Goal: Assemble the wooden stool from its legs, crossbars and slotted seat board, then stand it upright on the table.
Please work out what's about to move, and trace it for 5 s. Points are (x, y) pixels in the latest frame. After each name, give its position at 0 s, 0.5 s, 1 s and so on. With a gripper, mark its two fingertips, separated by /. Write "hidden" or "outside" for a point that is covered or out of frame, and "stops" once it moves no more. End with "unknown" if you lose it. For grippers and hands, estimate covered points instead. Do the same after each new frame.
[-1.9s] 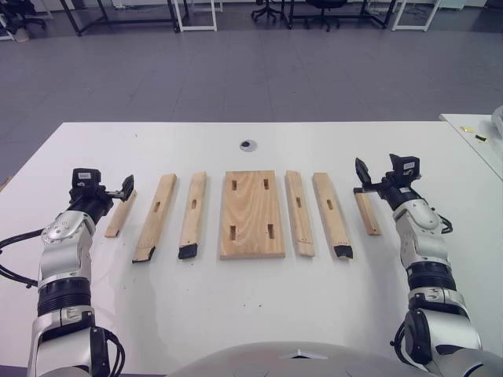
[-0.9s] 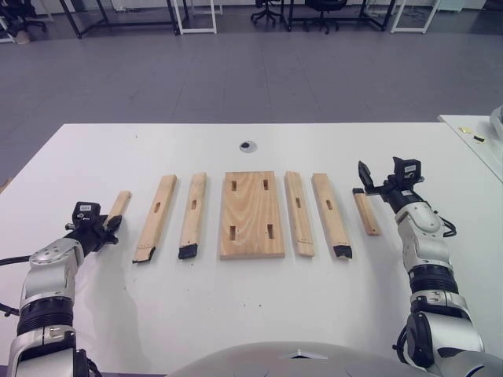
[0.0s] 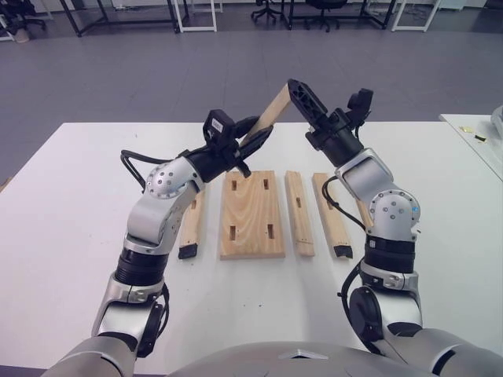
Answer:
short wooden crossbar: (267, 116) (274, 123) (301, 133) (323, 171) (323, 187) (315, 186) (316, 183) stops
plain wooden stool leg: (299, 212) (299, 212) (299, 212) (299, 212) (299, 212) (300, 212) (305, 210) (311, 209) stops
left gripper: (259, 117)/(273, 126) (264, 123)/(277, 134) (260, 133)/(271, 146) (232, 125)/(249, 137) (220, 121)/(240, 130) (220, 121)/(240, 129) (221, 123)/(240, 130) (223, 123)/(242, 132) stops
right gripper: (288, 79)/(296, 88) (282, 90)/(290, 99) (312, 109)/(318, 117) (334, 152)/(338, 159) (334, 170)/(338, 176) (319, 168)/(326, 172) (317, 164)/(326, 168) (319, 164)/(329, 168) (315, 172)/(328, 173) (306, 188)/(327, 186) (300, 203)/(326, 199)

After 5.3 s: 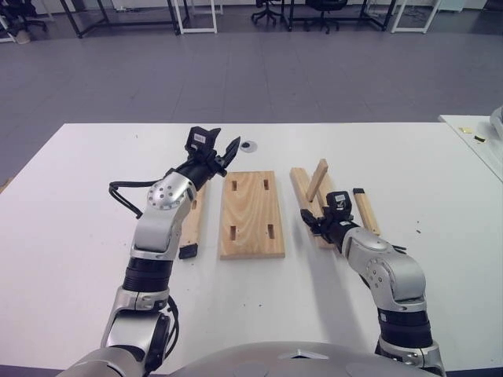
short wooden crossbar: (317, 180) (317, 179) (322, 171) (309, 143) (297, 146) (281, 169) (265, 197) (248, 224) (240, 240) (240, 238) (240, 236)
plain wooden stool leg: (312, 207) (312, 206) (315, 194) (288, 156) (271, 153) (246, 161) (218, 171) (191, 180) (192, 159) stops
wooden stool leg with black taped end: (333, 212) (339, 211) (345, 210) stops
left gripper: (221, 128)/(240, 137) (221, 128)/(241, 137) (222, 131)/(242, 138) (243, 132)/(250, 130) (247, 129)/(253, 122) (224, 137)/(231, 130) (196, 148)/(203, 141) (168, 159)/(174, 152) (169, 138)/(175, 130) stops
right gripper: (301, 210)/(329, 206) (305, 213)/(329, 209) (312, 208)/(332, 203) (293, 181)/(312, 169) (281, 181)/(299, 166) (290, 186)/(310, 171) (303, 192)/(326, 176) (316, 197)/(342, 181) (263, 229)/(277, 201) (259, 238)/(265, 217) (258, 243)/(259, 230)

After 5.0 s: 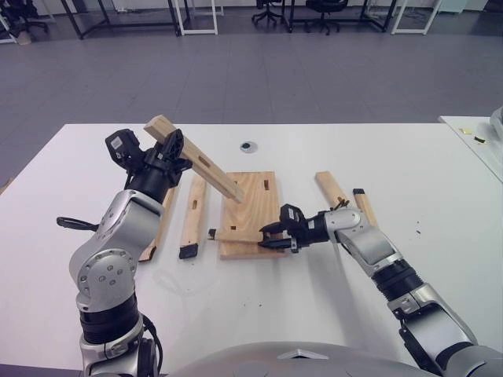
short wooden crossbar: (240, 236) (292, 214) (322, 205) (325, 206) (325, 206) (325, 206) (325, 206) (325, 206) (325, 206) (323, 205) (320, 178)
plain wooden stool leg: (195, 159) (188, 173) (184, 193) (185, 200) (186, 200) (196, 198) (206, 197) (205, 193) stops
left gripper: (173, 138)/(179, 130) (165, 152)/(172, 144) (159, 170)/(167, 164) (158, 177)/(169, 170) (157, 177)/(172, 170) (174, 176)/(192, 171) (186, 175)/(207, 172) (171, 159)/(220, 158) (136, 51)/(200, 57) (108, 75)/(171, 76) (122, 81)/(178, 82)
right gripper: (258, 243)/(259, 230) (301, 228)/(308, 220) (318, 221)/(340, 215) (312, 215)/(340, 208) (307, 205)/(334, 197) (303, 203)/(330, 195) (302, 206)/(329, 197) (296, 200)/(321, 191) (318, 203)/(346, 196) (317, 208)/(339, 203) (316, 189)/(333, 183)

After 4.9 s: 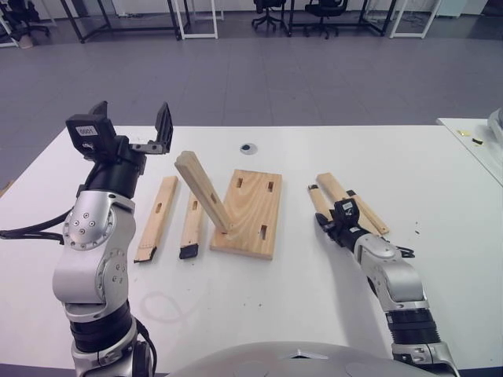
short wooden crossbar: (321, 205) (317, 70) (255, 16) (248, 19) (221, 44) (130, 145) (167, 190) (168, 192) (169, 194) (174, 198) (174, 201)
wooden stool leg with black taped end: (193, 215) (193, 215) (193, 215) (193, 215) (193, 215) (193, 215) (192, 216) (190, 219) (188, 221) (186, 226) (185, 226)
left gripper: (105, 101)/(166, 102) (187, 0)/(229, 0) (211, 0)/(237, 0) (212, 0)/(223, 0) (180, 22)/(191, 21) (100, 124)/(109, 118) (146, 172)/(154, 168) (150, 174)/(159, 170) (154, 176)/(163, 172) (165, 179)/(175, 176) (174, 180)/(184, 177)
right gripper: (316, 214)/(333, 209) (317, 90)/(334, 79) (253, 38)/(277, 13) (252, 49)/(275, 22) (261, 73)/(288, 41) (310, 140)/(337, 121) (312, 159)/(337, 143) (311, 163)/(335, 148) (309, 167)/(332, 152) (310, 168)/(333, 152) (308, 171)/(331, 156)

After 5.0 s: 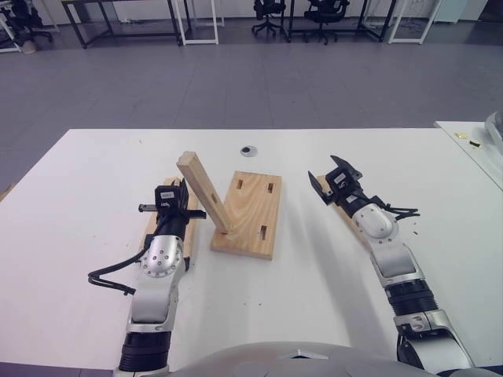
short wooden crossbar: (174, 201) (173, 200) (168, 200) (166, 183) (162, 157) hidden (258, 6) (290, 69) (302, 147) (311, 160) (314, 167)
plain wooden stool leg: (203, 192) (203, 192) (203, 192) (203, 192) (203, 192) (203, 192) (203, 192) (203, 192) (203, 192) (227, 199) (246, 203)
wooden stool leg with black taped end: (185, 226) (182, 225) (180, 225) (177, 210) (196, 115) (243, 13) (264, 31) (307, 97) (321, 168) (336, 173) (343, 177)
slotted wooden seat board: (248, 214) (248, 214) (248, 214) (248, 214) (248, 214) (248, 214) (248, 214) (248, 214) (248, 214) (262, 215) (272, 216)
left gripper: (174, 180)/(184, 177) (156, 197)/(193, 197) (156, 235)/(193, 235) (159, 228)/(188, 228) (172, 142)/(199, 147) (200, 52)/(232, 68) (215, 65)/(242, 86) (166, 83)/(202, 100) (161, 164)/(190, 181) (207, 215)/(228, 236) (217, 218)/(240, 237)
right gripper: (308, 171)/(331, 156) (306, 169)/(329, 154) (307, 174)/(329, 159) (306, 174)/(328, 159) (316, 104)/(335, 96) (329, 0)/(339, 0) (316, 0)/(323, 0) (345, 62)/(352, 68) (352, 134)/(359, 143) (360, 136)/(366, 146) (364, 138)/(370, 148)

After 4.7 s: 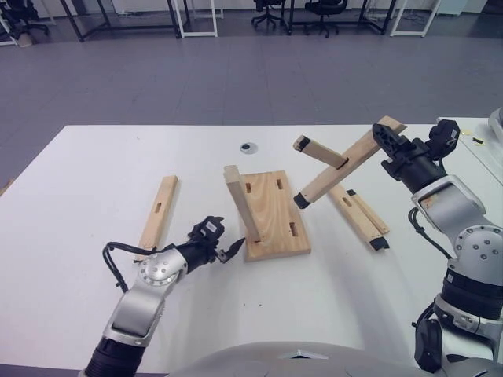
short wooden crossbar: (321, 152) (309, 177) (311, 181) (305, 186) (299, 191) (297, 193) (298, 194) (299, 194) (302, 193) (305, 194) (305, 197)
plain wooden stool leg: (243, 203) (248, 203) (255, 202) (257, 202) (259, 202) (260, 202) (260, 201) (261, 201) (265, 200) (268, 200) (269, 200)
wooden stool leg with black taped end: (350, 162) (339, 188) (346, 185) (341, 185) (335, 185) (334, 185) (335, 185) (335, 185) (338, 184) (341, 184) (344, 184)
slotted wooden seat board: (270, 216) (273, 216) (276, 214) (276, 214) (276, 213) (276, 213) (276, 212) (277, 211) (278, 210) stops
left gripper: (224, 218)/(245, 238) (212, 218)/(236, 236) (197, 199)/(224, 213) (203, 139)/(238, 157) (209, 80)/(251, 102) (216, 67)/(259, 92) (223, 87)/(261, 113) (230, 106)/(264, 135) (236, 107)/(270, 135) (243, 106)/(277, 133) (239, 101)/(274, 128)
right gripper: (373, 124)/(378, 134) (358, 148)/(364, 157) (363, 146)/(372, 155) (353, 149)/(369, 156) (343, 153)/(366, 157) (335, 168)/(361, 170) (327, 192)/(354, 190) (320, 215)/(347, 210) (300, 168)/(330, 152) (282, 152)/(306, 127) (275, 182)/(290, 157)

